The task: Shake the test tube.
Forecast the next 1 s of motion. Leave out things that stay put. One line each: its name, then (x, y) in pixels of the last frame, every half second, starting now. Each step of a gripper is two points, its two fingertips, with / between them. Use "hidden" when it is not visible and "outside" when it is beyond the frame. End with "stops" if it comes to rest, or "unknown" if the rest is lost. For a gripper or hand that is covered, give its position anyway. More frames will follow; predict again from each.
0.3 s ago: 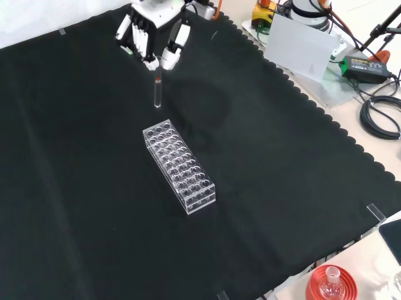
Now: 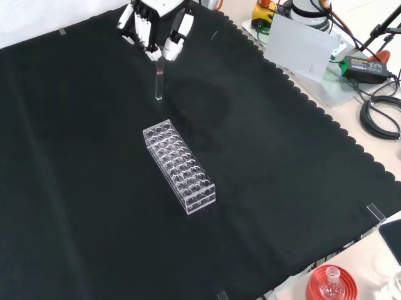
clear glass test tube: (160, 74) (166, 77) (170, 79)
white robot gripper: (156, 58)/(168, 58) (162, 60)/(174, 59) (166, 62)/(178, 61)

